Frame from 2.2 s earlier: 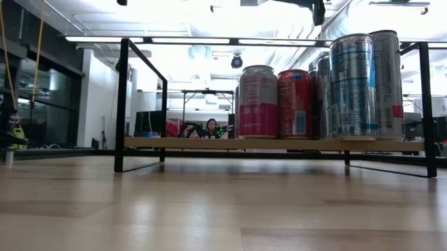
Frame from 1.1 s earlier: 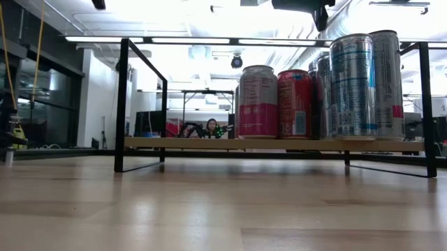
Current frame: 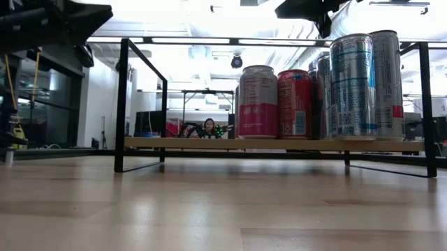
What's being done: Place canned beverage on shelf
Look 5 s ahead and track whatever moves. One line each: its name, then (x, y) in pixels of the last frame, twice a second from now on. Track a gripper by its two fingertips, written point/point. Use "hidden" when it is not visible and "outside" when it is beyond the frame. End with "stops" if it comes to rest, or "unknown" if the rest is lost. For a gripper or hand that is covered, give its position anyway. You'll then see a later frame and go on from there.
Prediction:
robot's left gripper: (112, 12)/(112, 12) (117, 39)/(117, 39) (112, 51)/(112, 51) (111, 55)/(111, 55) (114, 58)/(114, 58) stops
robot's right gripper: (275, 14)/(275, 16) (278, 23)/(278, 24) (279, 22)/(279, 24) (279, 20)/(279, 22) (279, 20)/(279, 22) (297, 12)/(297, 14) (325, 9)/(325, 9) (339, 11)/(339, 11) (354, 12)/(354, 12) (352, 24)/(352, 24) (349, 38)/(349, 38)

